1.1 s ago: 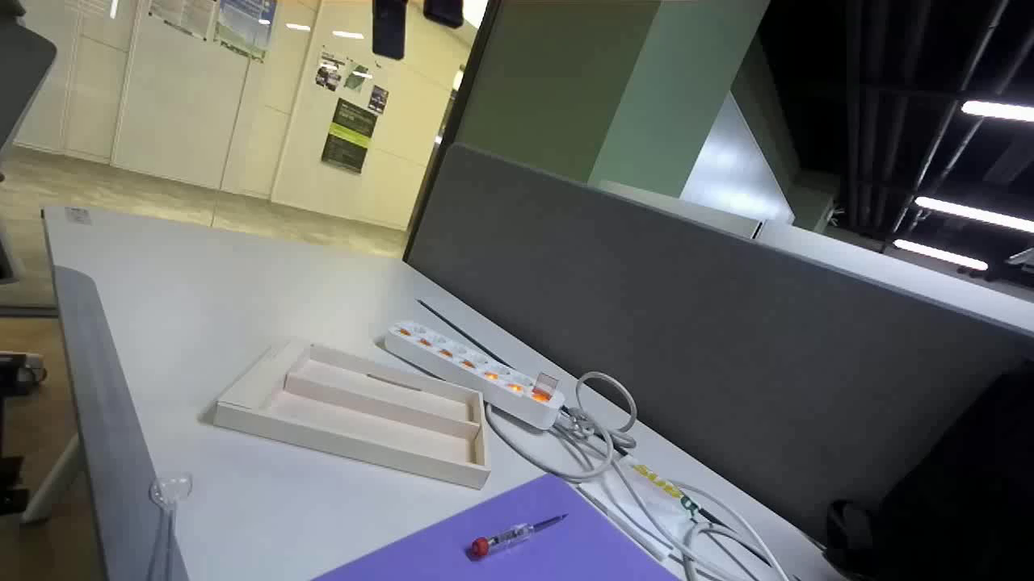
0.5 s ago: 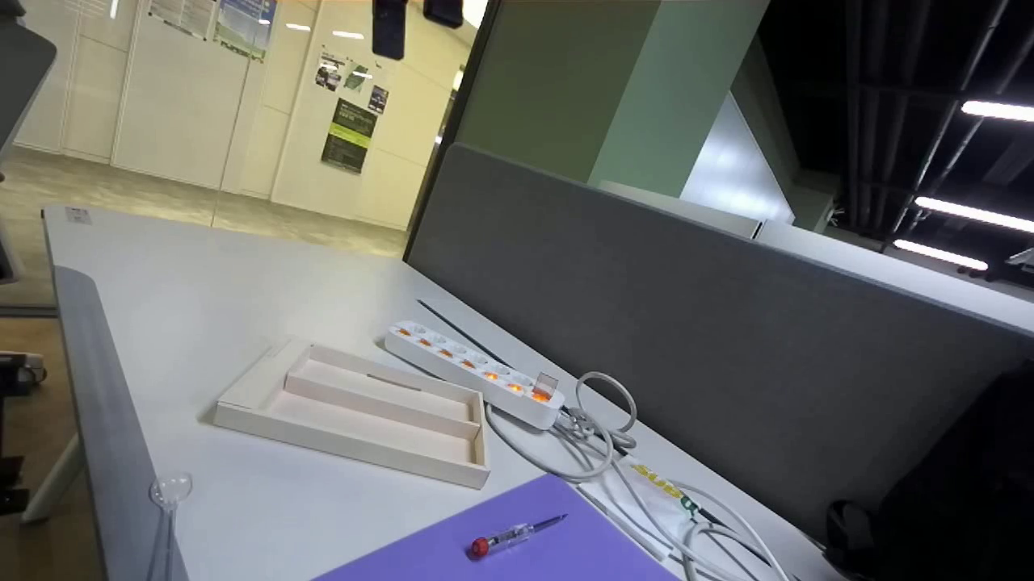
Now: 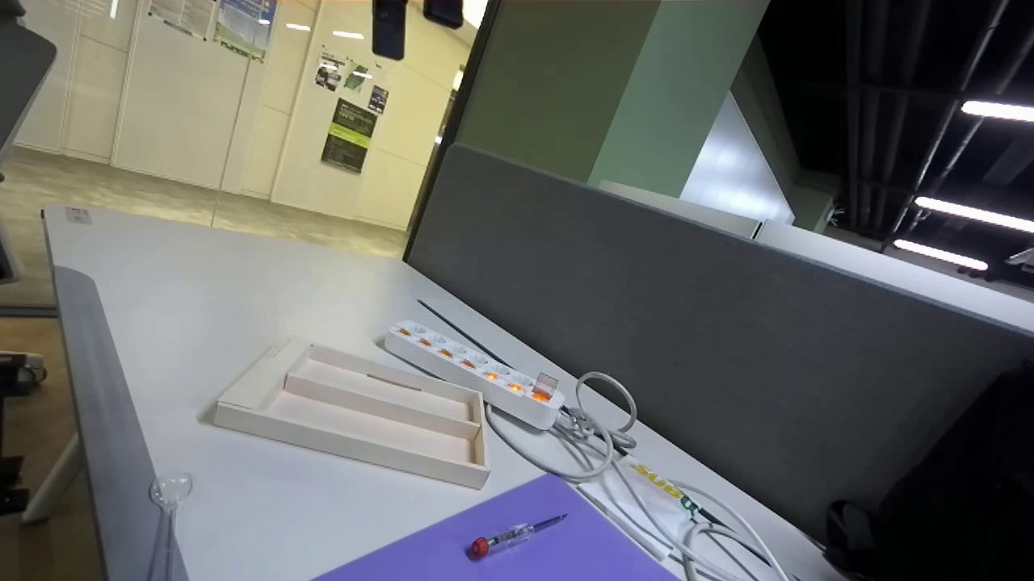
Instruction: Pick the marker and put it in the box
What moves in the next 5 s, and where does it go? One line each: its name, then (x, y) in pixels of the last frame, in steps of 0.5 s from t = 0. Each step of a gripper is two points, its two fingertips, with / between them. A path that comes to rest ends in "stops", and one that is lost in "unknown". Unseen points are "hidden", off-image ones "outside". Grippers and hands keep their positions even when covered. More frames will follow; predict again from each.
black two-finger gripper: (388, 55)/(443, 23) (451, 126)/(506, 106) (427, 192)/(480, 224) (415, 228)/(467, 282) (457, 291)/(515, 356) (513, 375)/(584, 445) (522, 420)/(590, 488) (507, 445)/(563, 512) (493, 466)/(536, 537) (489, 491)/(521, 553) (493, 519)/(511, 556)

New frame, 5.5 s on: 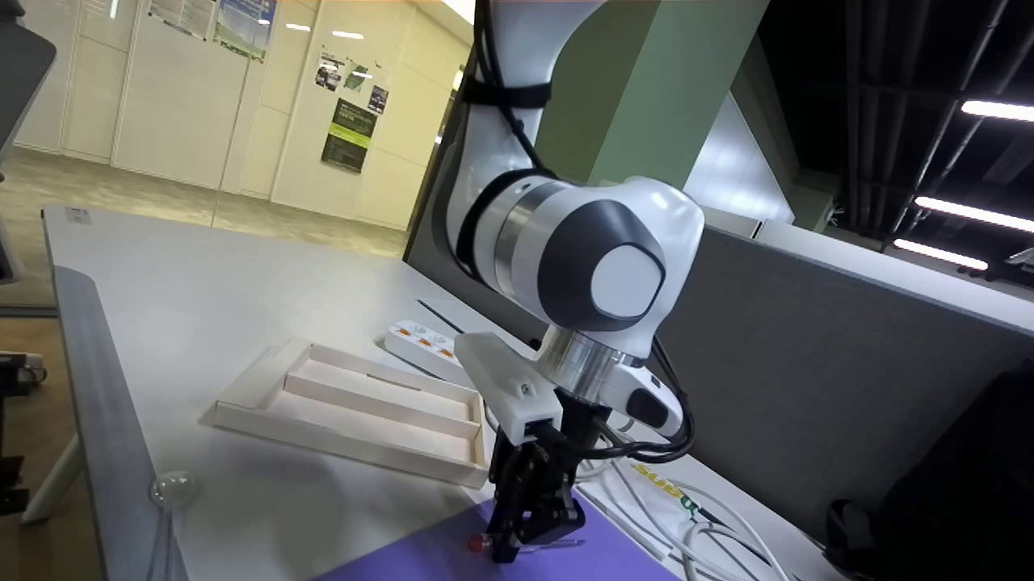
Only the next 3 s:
clear screwdriver with red cap: (522, 544) (531, 471) (507, 442) (475, 429) (452, 434) stops
black two-finger gripper: (498, 546)/(502, 558) (506, 474)/(511, 484) (482, 443)/(485, 453) (452, 427)/(454, 437) (428, 432)/(428, 442) (426, 433)/(426, 445) (422, 370)/(414, 410)

